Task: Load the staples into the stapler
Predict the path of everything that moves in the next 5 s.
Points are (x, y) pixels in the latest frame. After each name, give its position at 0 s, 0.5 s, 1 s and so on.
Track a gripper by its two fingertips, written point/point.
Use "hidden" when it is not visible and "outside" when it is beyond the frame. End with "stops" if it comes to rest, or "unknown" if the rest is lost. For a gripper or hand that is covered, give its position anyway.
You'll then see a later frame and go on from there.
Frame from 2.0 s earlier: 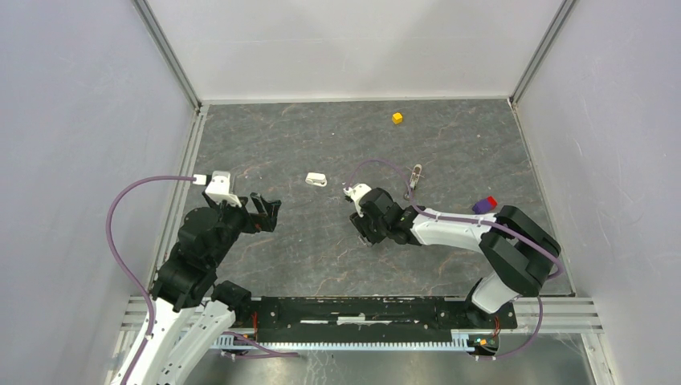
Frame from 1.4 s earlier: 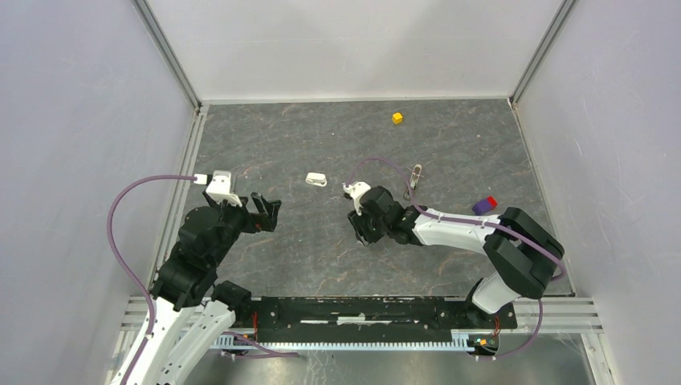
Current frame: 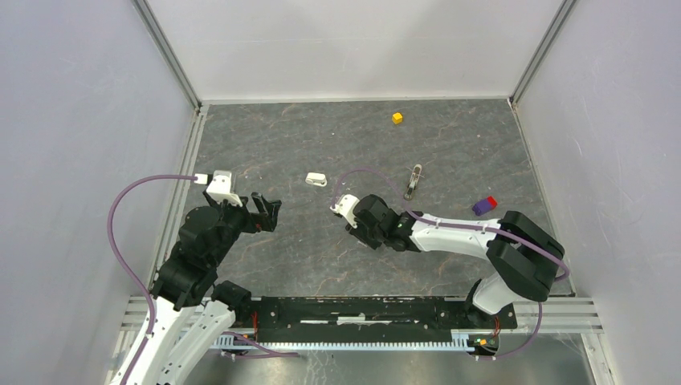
robot's right gripper: (363, 238)/(367, 232) (362, 239)/(365, 233) (363, 241)/(366, 236) (364, 239)/(366, 235) (363, 237)/(366, 233) (363, 237)/(366, 232) (364, 239)/(367, 234) (363, 237)/(365, 234) (363, 235)/(365, 233) (363, 224)/(365, 222) (384, 209)/(386, 207)

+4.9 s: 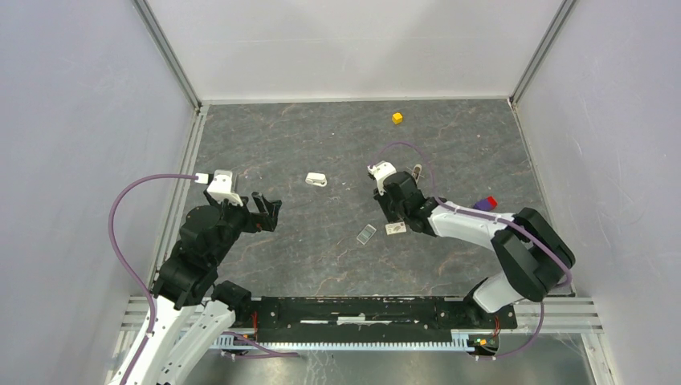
robot's right gripper: (384, 208)/(386, 206) (384, 213)/(389, 210) (381, 211)/(386, 209) (383, 211)/(385, 209) (389, 205)/(391, 204) (395, 189)/(397, 189) (403, 188)/(404, 188) (405, 191)/(406, 191) (407, 184)/(409, 183) (415, 180)/(417, 179) (415, 180)/(417, 180)

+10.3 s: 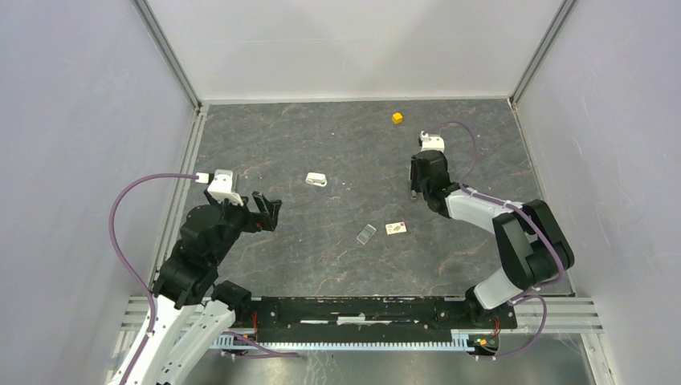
small beige stapler: (413, 183) (412, 182) (412, 182) (404, 185) (386, 192) (375, 199) (375, 199) (376, 201) stops
robot's left gripper: (249, 197)/(279, 200) (250, 197)/(280, 200) (250, 198)/(281, 200) (286, 208)/(308, 207) (308, 200)/(323, 197) (328, 179)/(337, 177) (344, 183)/(352, 181) (357, 185)/(364, 183) (369, 196)/(376, 194) stops
robot's right gripper: (415, 176)/(423, 176) (409, 176)/(419, 175) (411, 187)/(419, 186) (409, 189)/(415, 187) (377, 203)/(382, 200) (373, 204)/(379, 199) (374, 204)/(381, 198) (377, 206)/(381, 202) (377, 207)/(383, 201) (381, 203)/(388, 198) (383, 203)/(387, 201)

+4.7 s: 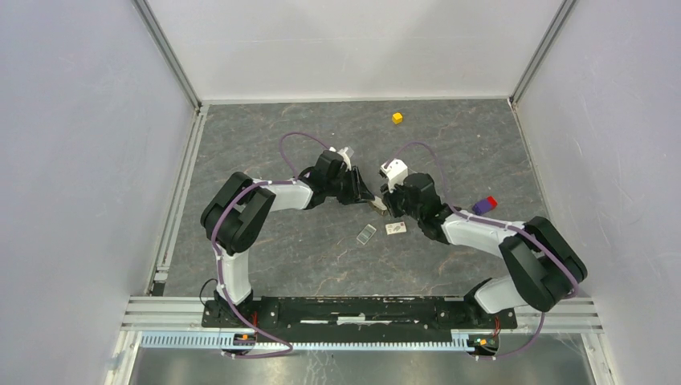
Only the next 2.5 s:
robot's left gripper: (368, 200)/(374, 198) (369, 200)/(373, 199) (370, 199)/(374, 198) (371, 200)/(374, 199) (365, 171)/(374, 170) (310, 153)/(337, 158)
robot's right gripper: (383, 200)/(387, 197) (384, 203)/(388, 201) (387, 204)/(390, 202) (387, 205)/(391, 204) (394, 185)/(406, 181) (403, 186)/(432, 174)

